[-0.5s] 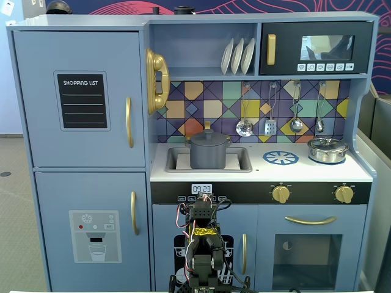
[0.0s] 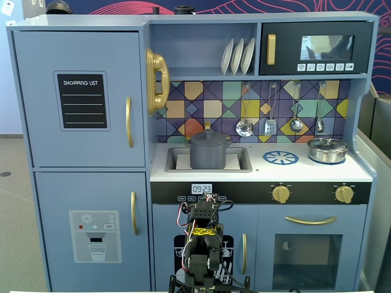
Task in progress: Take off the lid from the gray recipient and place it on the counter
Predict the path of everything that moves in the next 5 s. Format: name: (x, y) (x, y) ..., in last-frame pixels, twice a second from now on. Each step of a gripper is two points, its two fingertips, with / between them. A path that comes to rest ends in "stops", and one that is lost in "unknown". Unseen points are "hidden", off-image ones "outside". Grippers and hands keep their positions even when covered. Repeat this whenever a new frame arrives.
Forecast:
gray pot lid: (208, 138) (208, 138) (208, 138) (208, 138) (208, 138) (208, 138) (208, 136) (206, 128) (250, 133) (274, 153) (276, 166)
black robot gripper: (211, 215)/(207, 215) (211, 181)/(204, 181) (211, 147)/(200, 147) (215, 135)/(202, 136) (216, 133)/(204, 134) (214, 133)/(205, 134) (211, 132)/(205, 132) (210, 123)/(203, 123) (253, 129)/(247, 128) (277, 148)/(271, 147) (279, 162)/(273, 161)

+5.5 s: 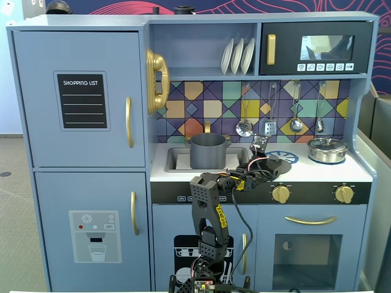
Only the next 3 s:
black robot gripper: (280, 162)/(269, 160) (286, 164)/(272, 161) (256, 162)/(244, 160) (229, 168)/(220, 166) (219, 186)/(212, 185) (210, 204)/(205, 204) (204, 215)/(200, 215)

